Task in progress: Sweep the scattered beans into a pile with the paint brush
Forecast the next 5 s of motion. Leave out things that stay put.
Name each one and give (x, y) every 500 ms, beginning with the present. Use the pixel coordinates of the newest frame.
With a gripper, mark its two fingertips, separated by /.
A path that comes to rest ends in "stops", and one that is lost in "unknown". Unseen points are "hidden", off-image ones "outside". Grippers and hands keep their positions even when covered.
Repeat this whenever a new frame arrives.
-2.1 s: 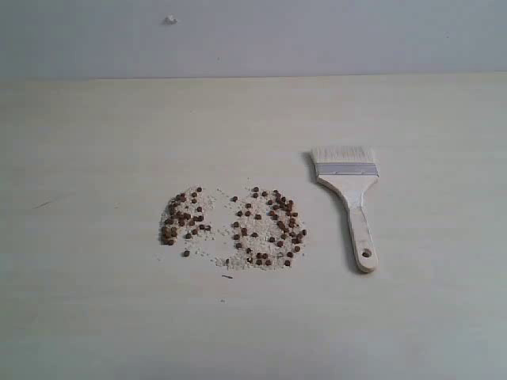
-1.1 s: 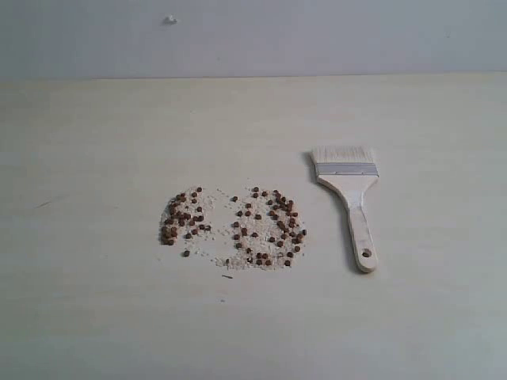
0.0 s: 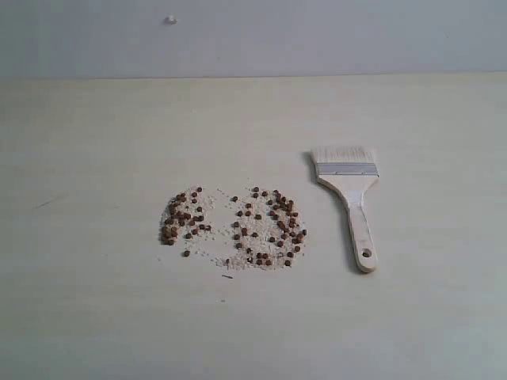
white paint brush: (351, 196) (351, 196) (351, 196) (351, 196) (351, 196) (351, 196) (351, 196) (356, 191) (371, 167) (380, 145) (356, 163)
robot's right gripper: outside outside (445, 189)/(445, 189) (346, 204)/(371, 204) (351, 201)/(391, 201) (341, 206)/(378, 206) (334, 205)/(369, 206) (343, 209)/(366, 210) (362, 188)/(385, 185) (380, 154)/(403, 147) (357, 172)/(376, 161)

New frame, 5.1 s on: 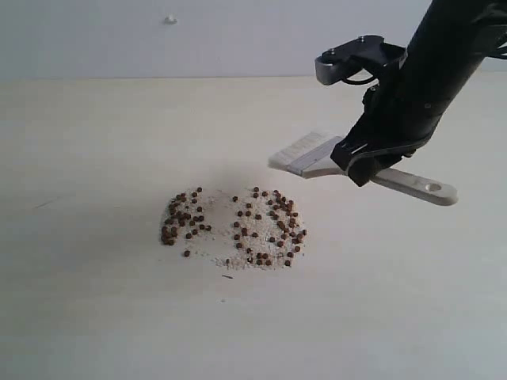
white paint brush: (350, 169) (336, 149) (322, 130) (314, 119) (309, 113) (299, 104) (214, 46) (183, 27) (163, 12) (181, 12) (179, 4)
robot's left gripper: outside outside (234, 80)/(232, 150) (272, 74)/(266, 135) (270, 95)/(269, 114) (263, 104)/(264, 118) (196, 74)/(200, 84) (167, 72)/(171, 77) (176, 50)/(179, 55) (192, 52)/(195, 57) (188, 29)/(191, 34)
robot's right gripper: (353, 177)/(371, 166) (319, 139)/(336, 129) (316, 131)/(331, 121) (301, 126)/(317, 118) (298, 120)/(315, 113) (285, 75)/(315, 62) outside outside (251, 18)/outside (243, 21)/outside outside

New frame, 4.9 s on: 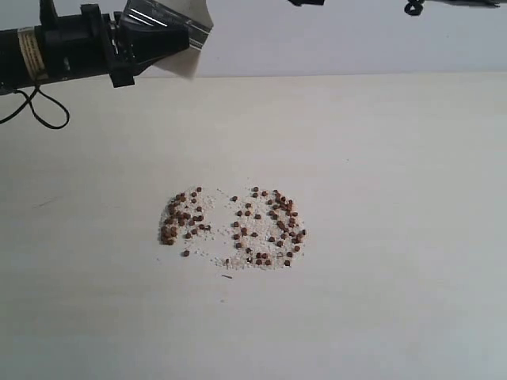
white paint brush: (178, 6) (180, 1) (173, 0) (163, 0) (164, 0) (174, 1) (183, 1) (194, 1) (204, 0) (218, 0) (249, 0)
robot's left gripper: (188, 34)/(192, 39) outside/(188, 2) (163, 5)/(168, 12) (162, 6)/(167, 12) (173, 7)/(178, 13) (192, 19)/(195, 26) (192, 19)/(196, 27) (191, 15)/(195, 21) (212, 19)/(215, 26) (234, 26)/(238, 32) (213, 10)/(238, 40)

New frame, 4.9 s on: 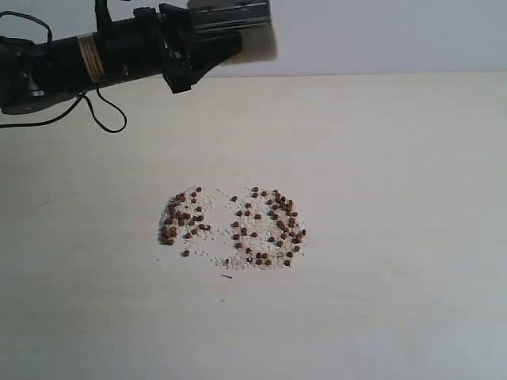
white paint brush: (230, 0) (326, 0) (387, 0) (362, 11) (373, 42) (395, 73) (393, 97) (414, 102) (461, 85) (504, 70) (497, 81)
robot's left gripper: (231, 21)/(245, 39) (140, 10)/(140, 10) (11, 25)/(12, 25) outside outside outside outside stops
robot's right gripper: outside outside outside outside outside outside (380, 25)/(395, 16) (350, 82)/(362, 74) (472, 8)/(486, 2) outside outside

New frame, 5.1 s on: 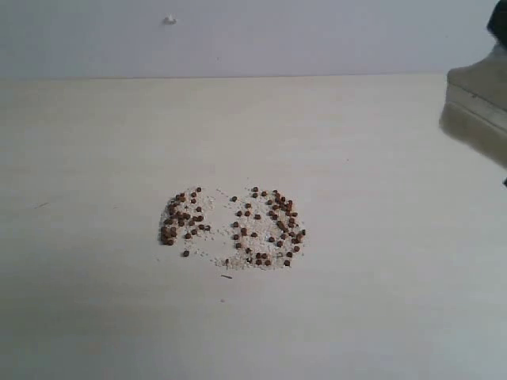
white paint brush: (495, 83) (388, 103) (358, 139) (328, 148) (300, 149) (276, 160) (279, 123) (296, 136) (278, 161) (255, 140) (252, 128)
robot's right gripper: (489, 10)/outside (360, 65)/(370, 57) (334, 109)/(344, 104) (308, 110)/(317, 106) (287, 112)/(295, 109) (253, 126)/(261, 121) (257, 91)/(265, 87) (311, 123)/(320, 119) (277, 139)/(286, 136) (237, 119)/(247, 117) (245, 85)/(254, 81)

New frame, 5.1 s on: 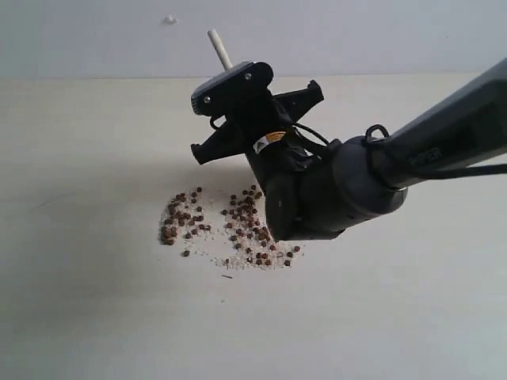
white paint brush: (252, 127) (252, 138) (227, 161) (225, 133) (320, 148) (339, 190) (252, 193) (238, 182) (257, 170) (241, 149) (230, 135)
brown beans mixed with white grains: (227, 230) (227, 230) (227, 230) (225, 231) (225, 231) (225, 231) (211, 228) (205, 226) (204, 226) (200, 224) (196, 223)
robot's right gripper: (237, 91)/(245, 87) (210, 112)/(217, 106) (196, 136)/(202, 129) (182, 128)/(188, 122) (319, 87)/(328, 83) (332, 152)/(342, 148) (250, 168)/(259, 164) (230, 129)/(239, 126) (246, 143)/(255, 139) (218, 147)/(227, 144) (273, 112)/(282, 108)

